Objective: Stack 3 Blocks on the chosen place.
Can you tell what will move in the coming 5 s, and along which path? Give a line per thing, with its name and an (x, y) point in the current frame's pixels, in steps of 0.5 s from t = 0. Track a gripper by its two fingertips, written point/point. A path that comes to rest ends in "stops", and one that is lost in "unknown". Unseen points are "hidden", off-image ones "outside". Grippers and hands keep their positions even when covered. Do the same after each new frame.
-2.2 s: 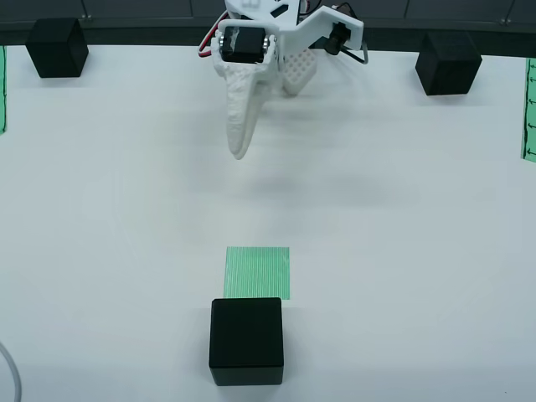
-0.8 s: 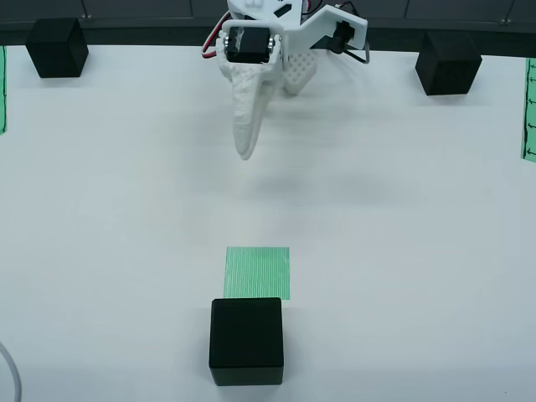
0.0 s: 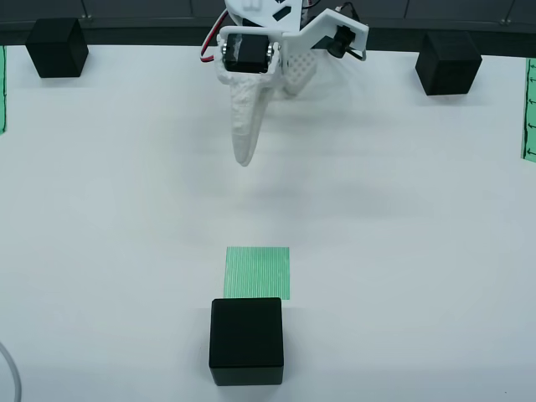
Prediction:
black cube: (246, 342) (246, 342) (246, 342) (246, 342) (246, 342) (246, 342) (246, 336) (246, 328) (248, 318) (249, 285) (252, 261)
gripper: (244, 164)/(244, 164) (234, 173)/(234, 173) (214, 192)/(208, 201) (228, 216)/(223, 256) (218, 245)/(210, 323) (229, 278)/(227, 363) (239, 299)/(242, 386) (242, 303)/(245, 358) (242, 292)/(245, 340) (244, 256)/(247, 300) (246, 238)/(248, 281)

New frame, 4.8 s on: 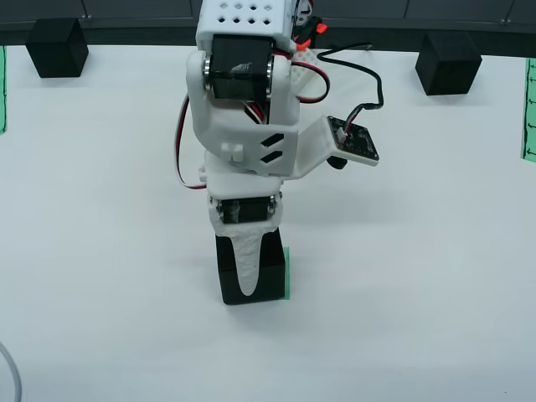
gripper: (246, 238)/(249, 281) (253, 232)/(254, 274) (254, 231)/(252, 275) (252, 228)/(249, 298) (264, 182)/(302, 233) (367, 115)/(455, 116) (433, 71)/(514, 54) (434, 56)/(496, 40) (433, 64)/(489, 52) (438, 62)/(494, 58) (430, 61)/(469, 58)

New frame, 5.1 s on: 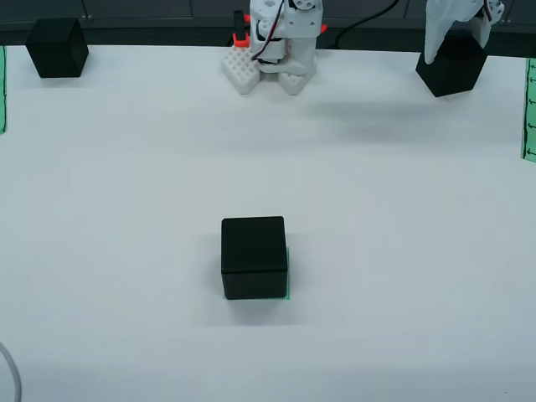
black cube: (451, 64) (455, 70) (467, 95) (414, 140) (318, 163) (251, 182) (242, 204) (238, 209) (240, 212) (251, 216) (261, 219)
gripper: (428, 62)/(466, 60) (430, 67)/(461, 66) (441, 89)/(483, 93) (386, 137)/(431, 158) (306, 145)/(332, 171) (245, 165)/(254, 200) (243, 182)/(251, 220) (238, 186)/(245, 225) (238, 186)/(244, 225) (252, 188)/(262, 227) (253, 186)/(269, 245)

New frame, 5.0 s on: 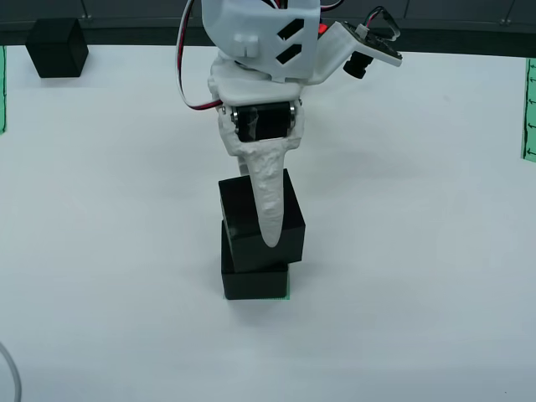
gripper: (253, 186)/(269, 245) (225, 153)/(239, 204) (146, 90)/(151, 128) (108, 52)/(103, 90) (81, 39)/(68, 76) (71, 28)/(55, 64) outside/(68, 32) (73, 7)/(56, 39) (63, 18)/(46, 50) (61, 31)/(48, 62) (60, 35)/(51, 57)

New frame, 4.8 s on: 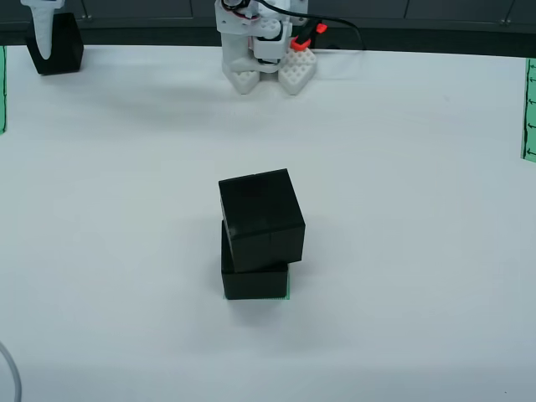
black cube: (54, 44) (57, 44) (50, 51) (23, 55) (62, 74) (162, 77) (231, 88) (232, 114) (235, 140) (245, 165) (249, 167)
gripper: (59, 35)/(50, 58) (63, 34)/(54, 56) (55, 38)/(46, 62) (30, 42)/(18, 67) (57, 58)/(43, 77) (162, 80)/(182, 89) (186, 107)/(237, 111) (171, 114)/(235, 118) (190, 134)/(257, 138) (203, 164)/(269, 169) (208, 172)/(275, 177)

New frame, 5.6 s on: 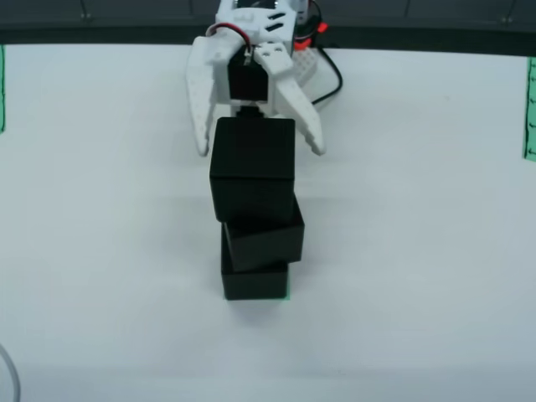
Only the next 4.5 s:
black cube: (253, 169) (253, 170) (264, 171) stops
gripper: (203, 154)/(302, 164) (195, 148)/(290, 158) (229, 142)/(327, 139) (205, 114)/(300, 112) (227, 49)/(235, 45) (233, 104)/(233, 104) (233, 159)/(233, 159) (240, 160)/(240, 160) stops

